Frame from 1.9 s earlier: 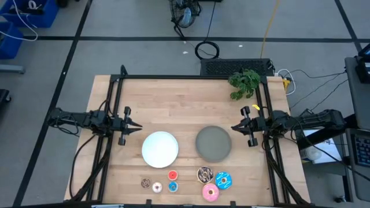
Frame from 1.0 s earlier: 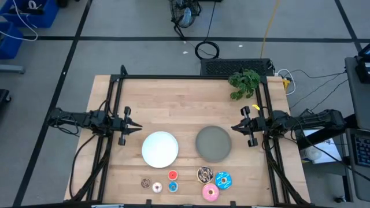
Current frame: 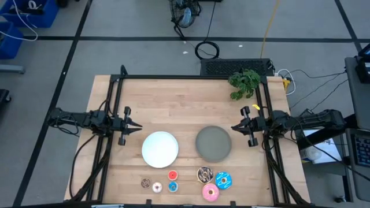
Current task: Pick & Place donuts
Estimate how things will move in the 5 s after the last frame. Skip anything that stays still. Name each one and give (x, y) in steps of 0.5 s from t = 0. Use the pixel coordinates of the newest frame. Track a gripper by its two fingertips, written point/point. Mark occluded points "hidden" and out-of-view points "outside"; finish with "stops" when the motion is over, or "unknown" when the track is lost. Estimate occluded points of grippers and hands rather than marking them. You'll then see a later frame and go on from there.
robot's left gripper: (143, 127)/(143, 129) (143, 126)/(142, 128) (143, 127)/(143, 129) (143, 125)/(143, 126) (145, 122)/(144, 124) (153, 130)/(153, 132) (155, 153)/(155, 155) (154, 162)/(154, 165) (150, 181)/(150, 183) (148, 182)/(147, 184) (146, 177)/(145, 183)

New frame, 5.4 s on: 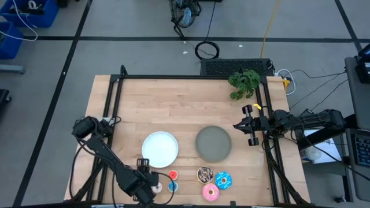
robot's left gripper: (147, 173)/(146, 183) (148, 176)/(147, 186) (147, 175)/(146, 185) (146, 174)/(145, 183) (146, 174)/(145, 183) (144, 172)/(143, 181) (146, 175)/(146, 180) (144, 180)/(144, 181) (140, 163)/(140, 163) (132, 143)/(132, 143) (142, 134)/(142, 134)

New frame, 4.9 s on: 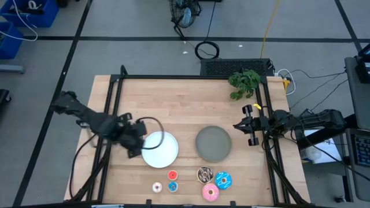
robot's left gripper: (139, 135)/(139, 135) (158, 136)/(158, 137) (164, 139)/(164, 139) (164, 137)/(164, 140) (164, 130)/(164, 140) (152, 142)/(152, 146) (150, 149)/(150, 149) (160, 168)/(160, 168) (162, 180)/(160, 185) (161, 183)/(158, 190) (159, 182)/(157, 189)

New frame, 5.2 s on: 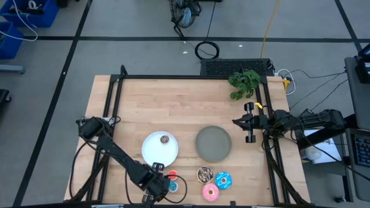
robot's left gripper: (160, 183)/(158, 190) (160, 182)/(158, 189) (157, 188)/(157, 190) (153, 180)/(153, 180) (150, 163)/(150, 164) (154, 146)/(154, 147) (155, 142)/(155, 143) (155, 142)/(155, 144) (156, 140)/(157, 147) (163, 137)/(163, 147) (158, 152)/(158, 152)

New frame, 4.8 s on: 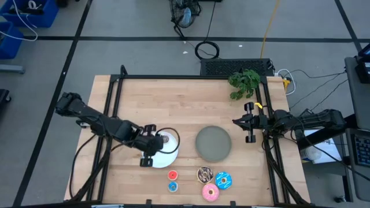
robot's left gripper: (160, 148)/(159, 151) (158, 151)/(158, 152) (162, 159)/(162, 159) (175, 168)/(174, 168) (172, 170)/(172, 171) (175, 171)/(174, 171) (178, 172)/(178, 173) (185, 176)/(184, 177) (180, 175)/(180, 177) (179, 167)/(176, 177) (177, 166)/(175, 173)

